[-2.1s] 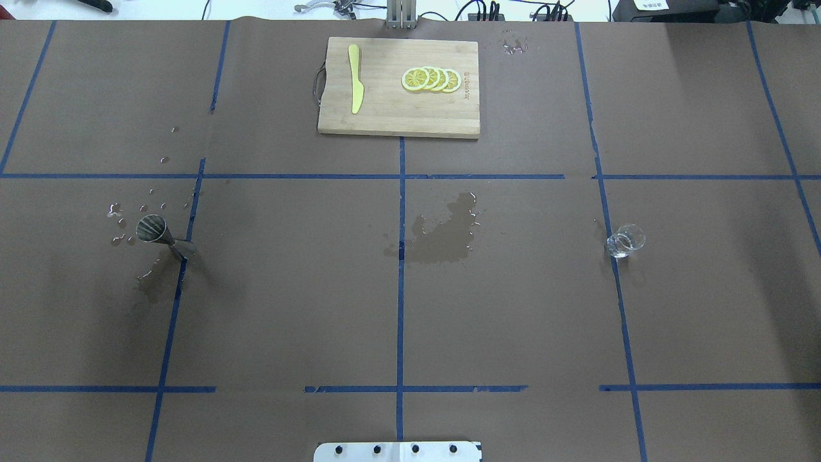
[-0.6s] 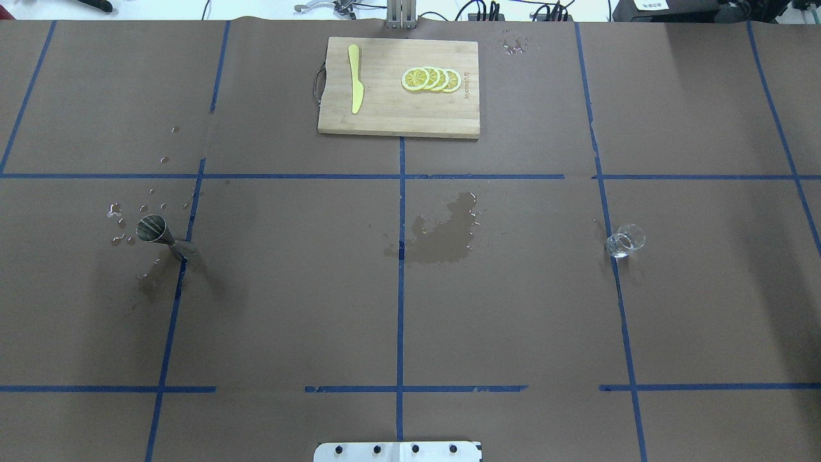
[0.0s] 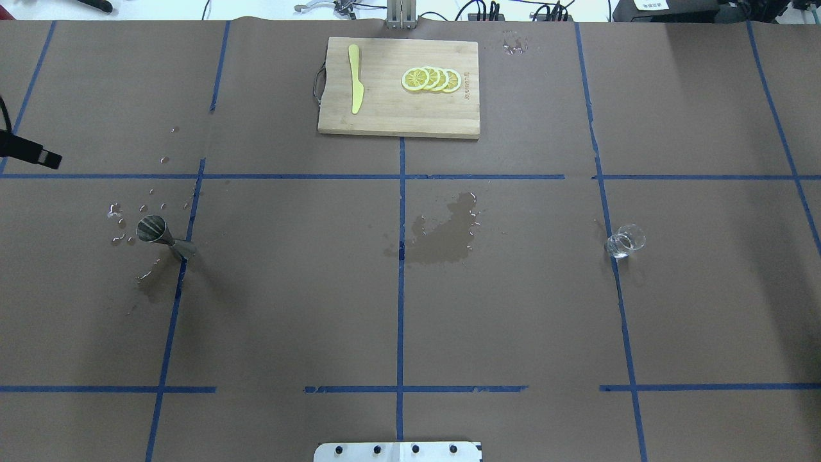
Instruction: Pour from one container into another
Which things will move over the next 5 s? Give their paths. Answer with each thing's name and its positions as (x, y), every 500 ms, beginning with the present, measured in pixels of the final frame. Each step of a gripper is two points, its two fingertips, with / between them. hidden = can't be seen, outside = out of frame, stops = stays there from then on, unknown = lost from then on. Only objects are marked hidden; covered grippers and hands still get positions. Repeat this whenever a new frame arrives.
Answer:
robot's left gripper: (26, 153)/(66, 165) (152, 197)/(200, 203) (154, 247)/(207, 247) (141, 266)/(196, 265) (137, 279)/(192, 280) (131, 284)/(182, 286) (128, 288)/(181, 291) (122, 279)/(174, 281) (122, 264)/(174, 264) (131, 252)/(182, 251) (142, 245)/(190, 242)

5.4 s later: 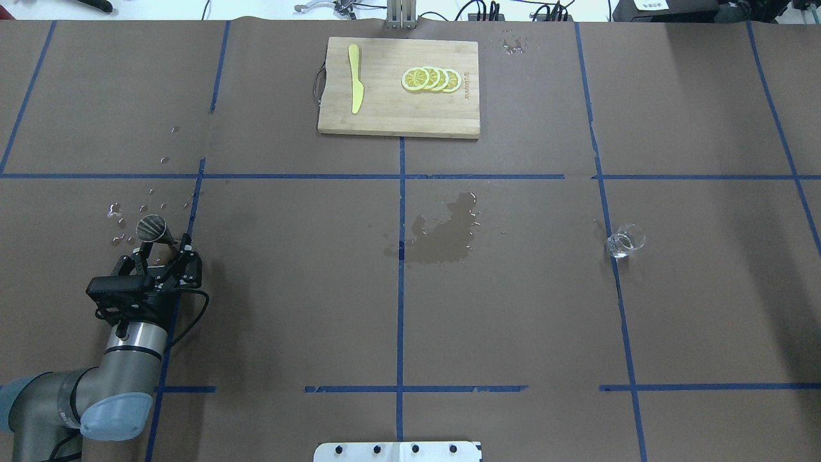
steel jigger: (166, 237) (165, 234) (178, 228) (203, 219) (216, 215) (225, 208) (245, 199) (259, 200) stops
robot's left gripper: (150, 238)/(189, 236) (166, 230)/(178, 230) (176, 222)/(187, 223) (212, 214)/(223, 216) (228, 213)/(239, 215) (225, 201)/(236, 204) (251, 191)/(262, 194) (266, 194)/(277, 198) stops
robot's right gripper: outside outside outside outside (725, 181)/(766, 179) (667, 218)/(711, 215) (631, 252)/(679, 244) (607, 257)/(655, 250) (600, 254)/(647, 249) (599, 249)/(645, 247) (599, 239)/(645, 237)

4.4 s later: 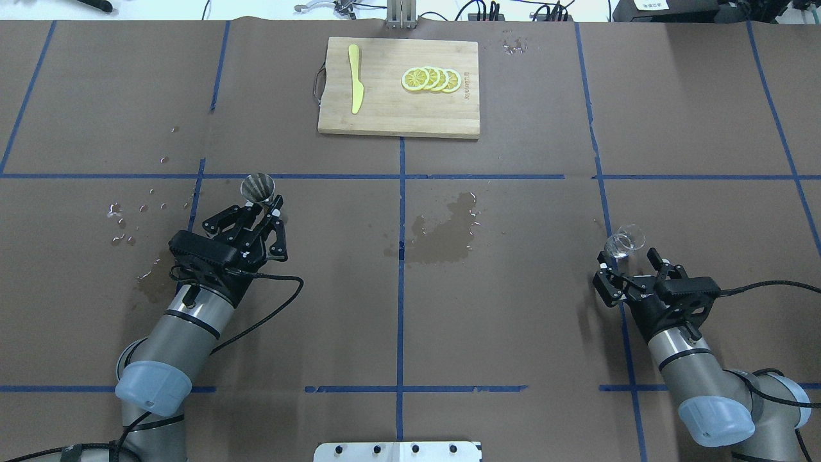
steel jigger: (266, 200) (265, 199) (271, 200) (292, 205) (314, 211) (382, 233) (430, 250) stops
small clear glass cup: (625, 241) (625, 241) (623, 237) (618, 225) (613, 211) (591, 191) (566, 182) (533, 197) (500, 213) (483, 224) (469, 227)
robot's left gripper: (269, 193)/(281, 197) (268, 193)/(280, 197) (268, 193)/(280, 197) (269, 193)/(281, 197) (314, 203)/(325, 210) (404, 236)/(413, 245) (432, 251)/(440, 260) stops
robot's right gripper: (600, 251)/(646, 248) (600, 240)/(646, 238) (597, 237)/(641, 236) (605, 232)/(629, 231) (590, 202)/(616, 200) (568, 174)/(597, 169) (540, 175)/(571, 166) (496, 192)/(528, 181) (472, 208)/(504, 195) (463, 218)/(493, 203) (454, 225)/(482, 207)

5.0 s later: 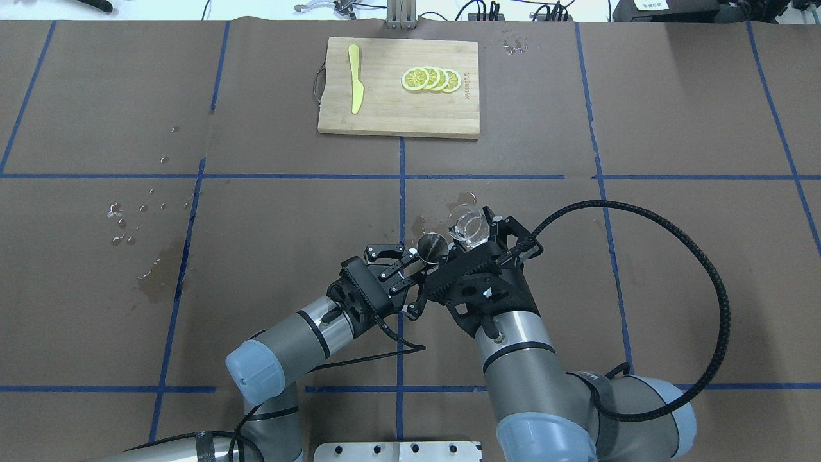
small clear glass cup: (470, 227) (465, 229) (460, 230) (458, 230) (456, 230) (453, 230) (450, 230) (448, 230) (445, 228) (445, 223) (449, 215)
robot's right gripper: (454, 224)/(482, 207) (458, 229)/(482, 210) (457, 230)/(478, 208) (462, 231)/(480, 208) (456, 231)/(472, 207) (456, 230)/(469, 205) (459, 230)/(470, 204) (460, 229)/(470, 203) (456, 227)/(465, 201) (456, 223)/(465, 197) (446, 215)/(466, 191)

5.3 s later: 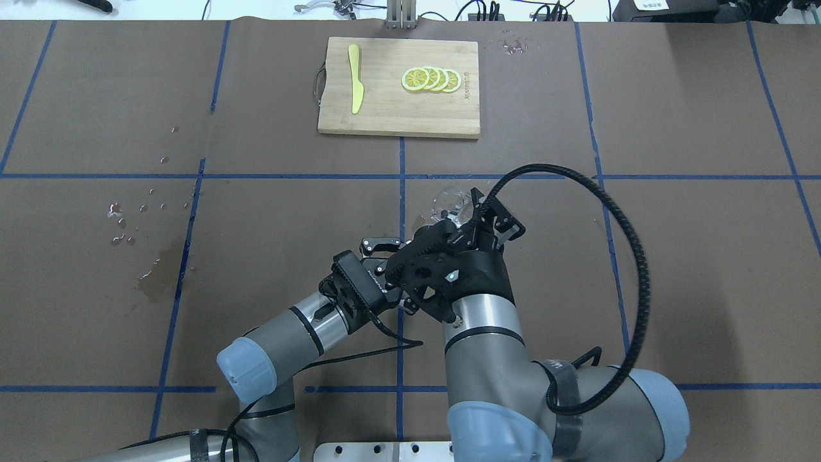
steel jigger: (422, 248) (376, 220) (275, 216) (165, 216) (108, 218) (119, 248) (121, 258) (122, 265) (121, 271) stops
small clear glass cup: (452, 210) (510, 208) (568, 212) (626, 216) (638, 214) stops
robot's left gripper: (431, 242)/(439, 252) (384, 212)/(393, 221) (289, 197)/(299, 206) (175, 210)/(185, 217) (114, 207)/(125, 212) (126, 242)/(137, 245) (126, 254)/(137, 257) (128, 261)/(138, 264) (129, 264)/(140, 267) (122, 265)/(140, 270) (109, 271)/(142, 284)
robot's right gripper: (446, 208)/(473, 189) (490, 202)/(525, 192) (565, 211)/(597, 207) (606, 211)/(636, 208) stops

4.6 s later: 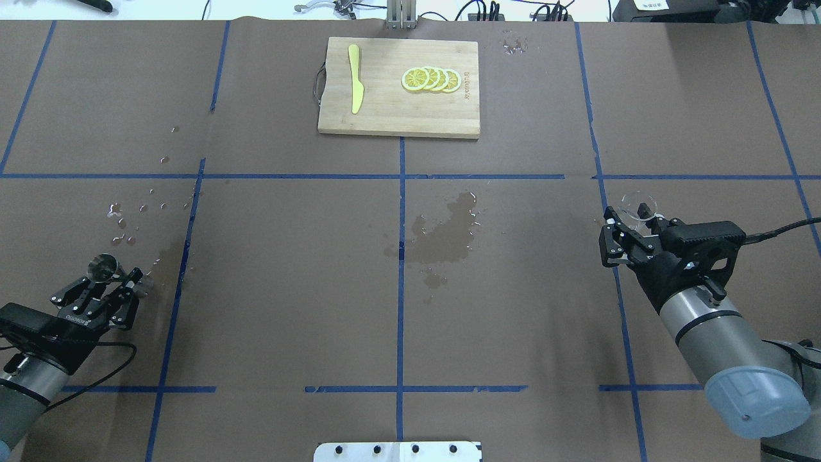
small clear glass cup: (636, 213) (636, 210) (636, 209) (637, 212) (639, 213) (642, 211) (655, 219) (663, 231) (653, 245) (645, 255) (642, 264)
robot's left gripper: (122, 265)/(141, 271) (106, 273)/(140, 287) (82, 300)/(118, 326) (34, 309)/(69, 338) (26, 192)/(68, 222) (6, 75)/(52, 107) outside/(26, 113) outside/(4, 144) stops
robot's right gripper: (608, 207)/(638, 204) (608, 205)/(637, 202) (607, 203)/(637, 201) (609, 205)/(640, 203) (611, 208)/(641, 205) (616, 202)/(645, 200) (627, 212)/(653, 211) (642, 223)/(667, 222) (630, 238)/(655, 235) (617, 250)/(642, 248) (616, 256)/(646, 251)

